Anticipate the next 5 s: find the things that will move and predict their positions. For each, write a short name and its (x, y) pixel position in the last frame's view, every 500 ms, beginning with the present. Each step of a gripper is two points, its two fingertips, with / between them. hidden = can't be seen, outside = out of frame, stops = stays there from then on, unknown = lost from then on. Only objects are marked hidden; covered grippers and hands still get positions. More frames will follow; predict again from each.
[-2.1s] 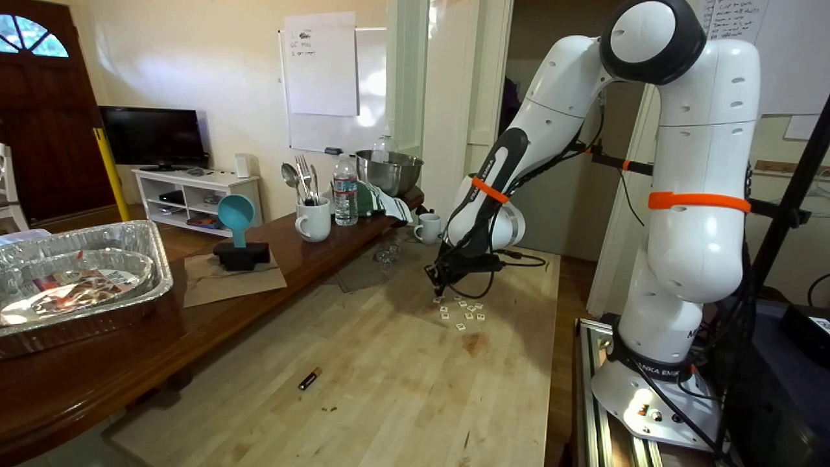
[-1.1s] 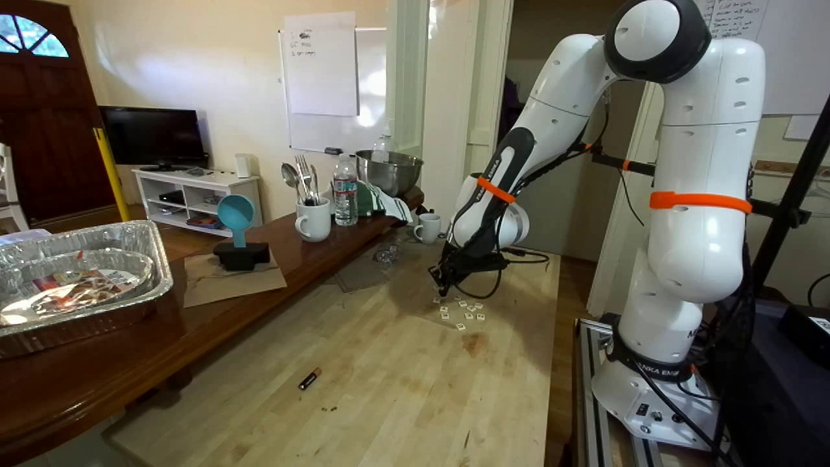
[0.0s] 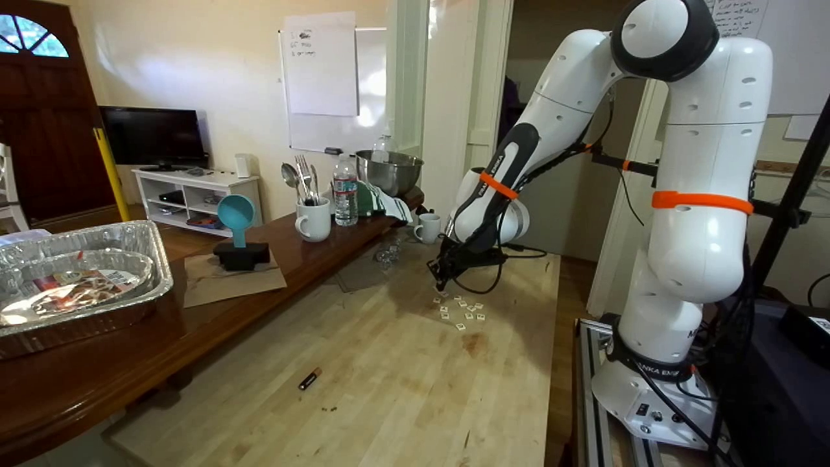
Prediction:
gripper: (440, 289)/(439, 289) (440, 294)/(440, 294) (438, 298)/(438, 299) (439, 298)/(438, 298) (447, 296)/(447, 296) (453, 297)/(453, 298) (461, 294)/(460, 294) (466, 294)/(466, 295) (464, 300)/(464, 300) (463, 306)/(463, 306) (453, 303)/(453, 303)

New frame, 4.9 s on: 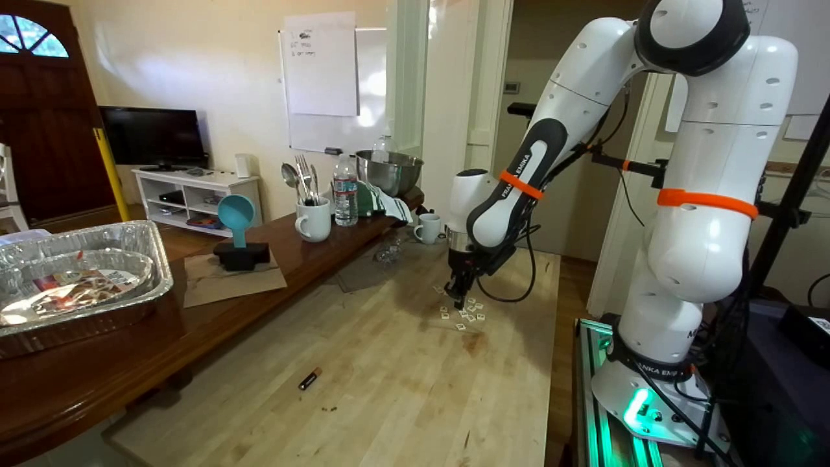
gripper: (459, 307)/(459, 307) (448, 299)/(448, 299) (452, 295)/(452, 296) (450, 292)/(450, 292) (448, 293)/(447, 293) stops

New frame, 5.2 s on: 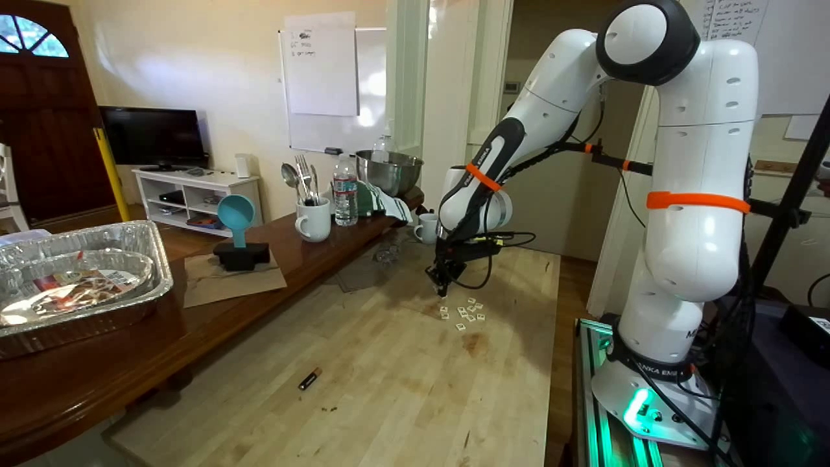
gripper: (442, 295)/(442, 295) (442, 295)/(442, 295) (442, 294)/(442, 294) (442, 294)/(442, 294) (442, 295)/(442, 295) (443, 293)/(443, 293) (445, 288)/(445, 288) (452, 285)/(449, 287) (454, 275)/(448, 286) (451, 267)/(449, 284) (448, 263)/(450, 281)

